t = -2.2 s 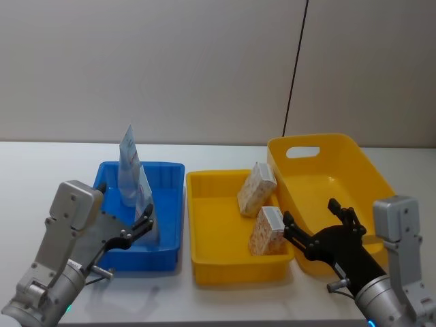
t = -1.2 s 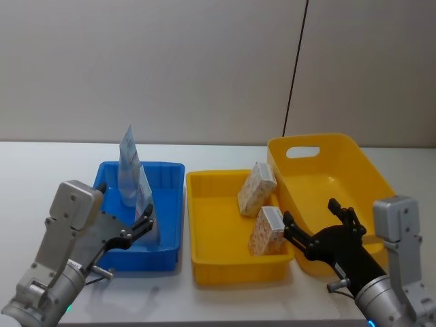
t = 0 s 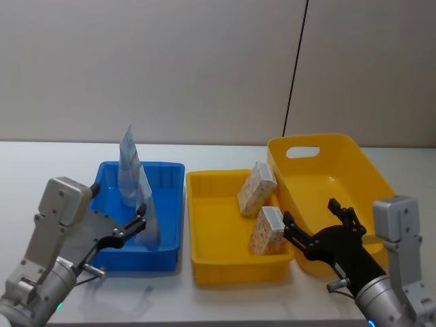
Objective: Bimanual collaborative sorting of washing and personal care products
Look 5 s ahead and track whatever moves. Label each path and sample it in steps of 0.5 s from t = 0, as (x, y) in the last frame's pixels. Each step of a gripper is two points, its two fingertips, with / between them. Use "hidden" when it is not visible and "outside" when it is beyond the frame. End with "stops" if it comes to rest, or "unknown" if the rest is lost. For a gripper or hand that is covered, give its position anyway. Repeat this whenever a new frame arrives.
light blue and white tube: (146, 210) (146, 210) (146, 210) (146, 210) (146, 210) (146, 210) (145, 210) (144, 207) (144, 205) (143, 192) (148, 169)
robot's left gripper: (99, 186)/(143, 207) (104, 195)/(146, 217) (127, 204)/(166, 227) (134, 206)/(171, 229) (135, 203)/(172, 222) (125, 200)/(162, 215) (125, 198)/(162, 212) (133, 199)/(159, 208) (139, 201)/(154, 206) (141, 192)/(153, 196) (145, 159)/(156, 163)

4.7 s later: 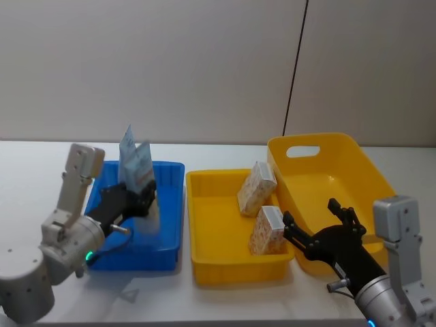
light blue and white tube: (143, 187) (151, 157) (177, 163) (202, 180) (212, 189) (215, 191) stops
robot's left gripper: (142, 181)/(153, 185) (152, 152)/(162, 156) (184, 157)/(193, 162) (212, 176)/(219, 182) (221, 183)/(228, 190) (223, 185)/(231, 192) stops
robot's right gripper: (286, 213)/(330, 200) (286, 213)/(330, 200) (286, 213)/(330, 200) (286, 213)/(330, 200) (280, 217)/(321, 201) (263, 236)/(300, 213) (244, 237)/(280, 211) (219, 231)/(254, 202) (201, 234)/(235, 205) (194, 229)/(222, 206) (195, 226)/(215, 209)

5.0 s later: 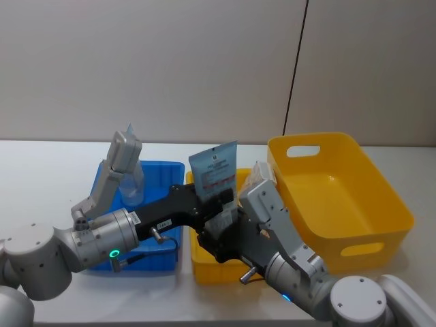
light blue and white tube: (217, 193) (217, 195) (245, 183) (297, 157) (349, 130) (358, 137) (355, 151) (356, 154) (344, 184) (335, 198) (329, 200)
robot's left gripper: (224, 186)/(232, 193) (221, 181)/(238, 198) (217, 178)/(241, 202) stops
robot's right gripper: (195, 226)/(215, 209) (195, 226)/(214, 209) (220, 212)/(241, 198) (274, 173)/(297, 162) (319, 150)/(342, 144) (321, 166)/(344, 161) (322, 179)/(344, 174) (327, 173)/(349, 168) (323, 172)/(356, 165) (320, 173)/(361, 163) (319, 169)/(360, 159)

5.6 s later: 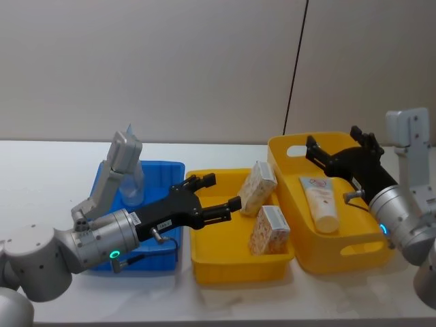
robot's left gripper: (216, 178)/(240, 202) (198, 184)/(226, 208) (174, 188)/(207, 211) (149, 189)/(186, 212) (123, 187)/(164, 210) (106, 185)/(150, 207) stops
robot's right gripper: (310, 137)/(352, 127) (306, 140)/(349, 129) (296, 173)/(340, 161) (287, 208)/(331, 195) (285, 213)/(329, 200) (286, 213)/(330, 200) (290, 222)/(333, 210) (288, 242)/(330, 231) (276, 246)/(317, 236) (262, 246)/(302, 237) (255, 243)/(295, 236)

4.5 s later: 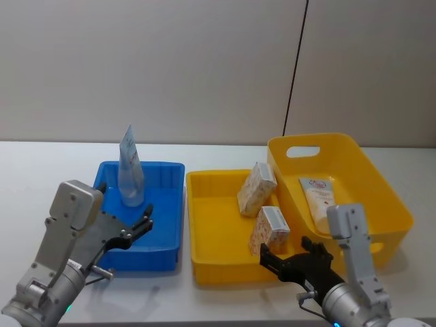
orange patterned soap box: (268, 232) (268, 232) (268, 232) (268, 232) (266, 232) (261, 231) (263, 215) (273, 176) (291, 141) (336, 127) (357, 147)
robot's right gripper: (262, 246)/(302, 237) (255, 243)/(295, 236) (258, 234)/(299, 229) (258, 227)/(298, 225) (246, 227)/(282, 223) (250, 226)/(269, 224) (250, 216)/(264, 215) (251, 178)/(265, 176) (290, 127)/(304, 128) (337, 115)/(353, 117) (355, 135)/(370, 137)

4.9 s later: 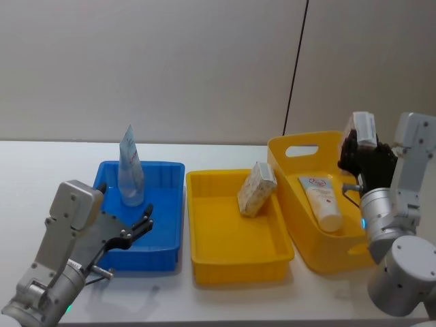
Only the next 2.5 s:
orange patterned soap box: (357, 141) (356, 169) (338, 209) (331, 224) stops
robot's right gripper: (354, 131)/(370, 133) (351, 160)/(366, 161) (343, 172)/(367, 174) (333, 175)/(376, 178) (333, 157)/(377, 161) (337, 133)/(382, 139)

